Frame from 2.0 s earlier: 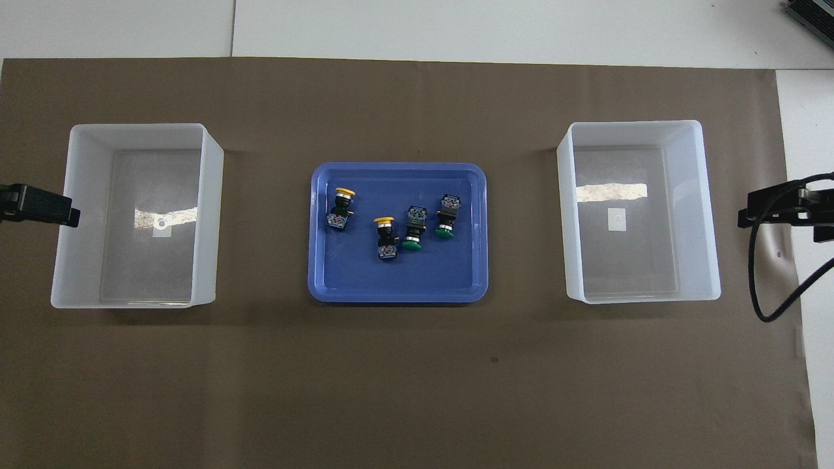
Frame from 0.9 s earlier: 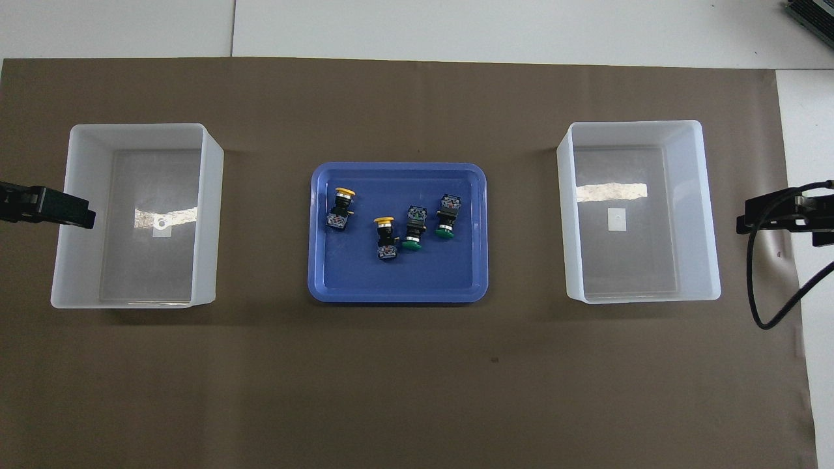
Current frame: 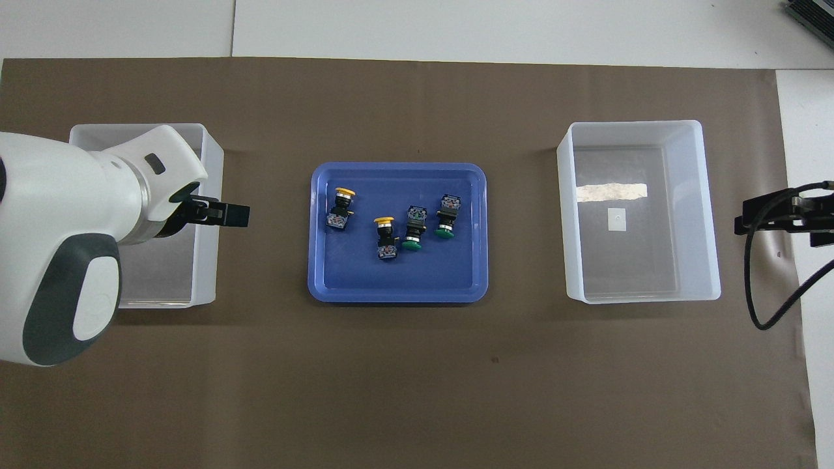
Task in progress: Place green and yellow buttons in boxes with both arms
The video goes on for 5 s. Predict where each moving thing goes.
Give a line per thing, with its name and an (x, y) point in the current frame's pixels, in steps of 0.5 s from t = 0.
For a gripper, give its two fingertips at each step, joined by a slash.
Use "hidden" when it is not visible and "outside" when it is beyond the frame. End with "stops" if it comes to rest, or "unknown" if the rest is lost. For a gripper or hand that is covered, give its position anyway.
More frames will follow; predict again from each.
yellow push button: (340, 208) (340, 208) (340, 208) (340, 208) hidden hidden (317, 191) (244, 170) (127, 149) (146, 164) (162, 164)
robot's left gripper: (239, 211)/(179, 203) (312, 205)/(260, 193) (342, 207)/(295, 197) (360, 221)/(322, 214) (359, 224)/(322, 218) (363, 225)/(329, 220) (345, 217)/(324, 214) (256, 186)/(233, 186) (134, 164)/(110, 163) (152, 179)/(130, 178) (168, 177)/(147, 176)
robot's right gripper: (813, 237)/(741, 226) (813, 237)/(741, 226) (813, 237)/(741, 226) (813, 237)/(741, 226) (813, 237)/(741, 226) (813, 238)/(741, 226) (803, 234)/(731, 224) (681, 210)/(615, 199) (535, 185)/(483, 177) (476, 196)/(431, 187) (473, 195)/(429, 186)

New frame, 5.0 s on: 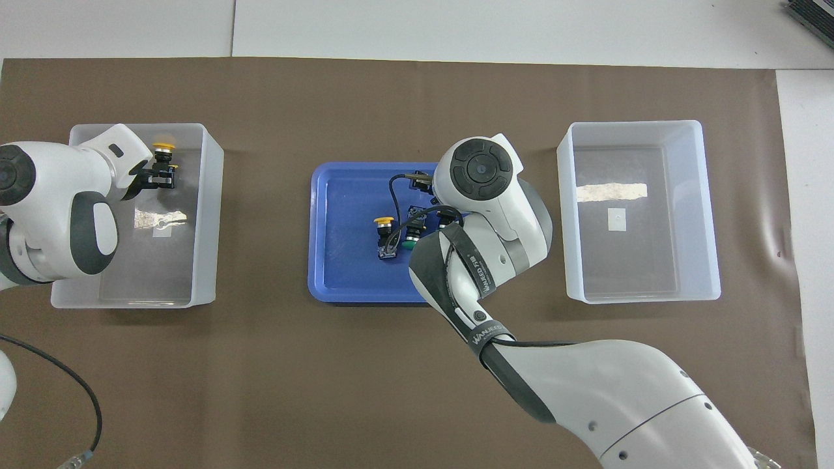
yellow push button: (386, 238) (386, 238) (386, 238) (386, 238) (386, 238) (386, 238) hidden hidden (322, 214) (218, 178) (112, 161)
green push button: (447, 216) (447, 216) (449, 210) (452, 197) hidden hidden (633, 198) (633, 198) hidden (633, 198) (633, 198)
robot's left gripper: (168, 177)/(147, 176) (178, 166)/(129, 162) (174, 171)/(120, 168) (263, 186)/(210, 182) (365, 219)/(316, 216) (403, 240)/(356, 238) (404, 246)/(367, 246) (395, 250)/(376, 251) (357, 235)/(336, 237) (230, 192)/(208, 195) (121, 176)/(97, 176)
robot's right gripper: (473, 195)/(428, 186) (470, 203)/(431, 195) (460, 205)/(441, 201) (489, 175)/(468, 170) (632, 148)/(608, 148) (662, 167)/(641, 169) (648, 179)/(627, 182) (660, 170)/(612, 176) (621, 168)/(568, 167) (498, 195)/(447, 188) (435, 207)/(390, 197)

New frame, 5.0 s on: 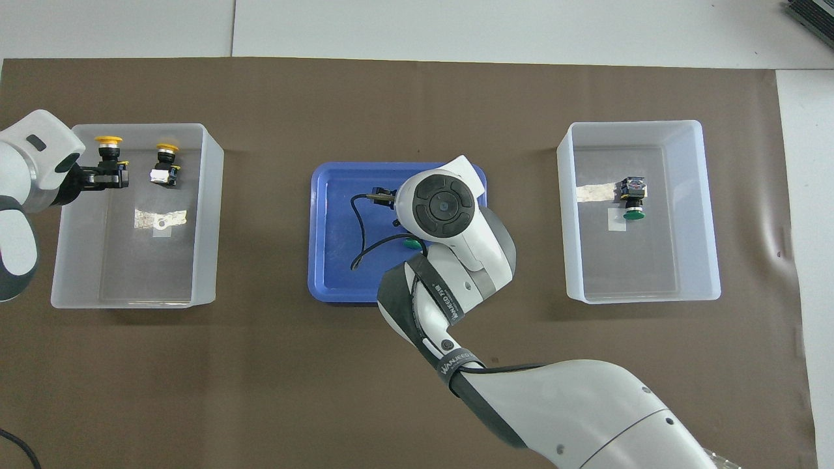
yellow push button: (110, 160) (111, 168) (128, 167) (141, 166) stops
green push button: (414, 228) hidden hidden (519, 175) (598, 189) (623, 213) (614, 227) stops
robot's left gripper: (119, 177)/(96, 177) (119, 182)/(97, 181) (139, 180)/(118, 178) (147, 178)/(127, 176) (160, 173)/(115, 167) (146, 179)/(94, 171) (128, 208)/(69, 201) (108, 208)/(40, 200) (101, 193)/(32, 185) (100, 203)/(31, 196) (90, 206)/(20, 200)
robot's right gripper: (435, 207)/(390, 198) (438, 224)/(394, 218) (428, 223)/(408, 221) (502, 181)/(480, 178) (641, 171)/(618, 175) (631, 215)/(611, 218) (633, 222)/(611, 225) (655, 198)/(608, 202) (709, 178)/(651, 173) (805, 213)/(736, 202) (828, 225)/(757, 212)

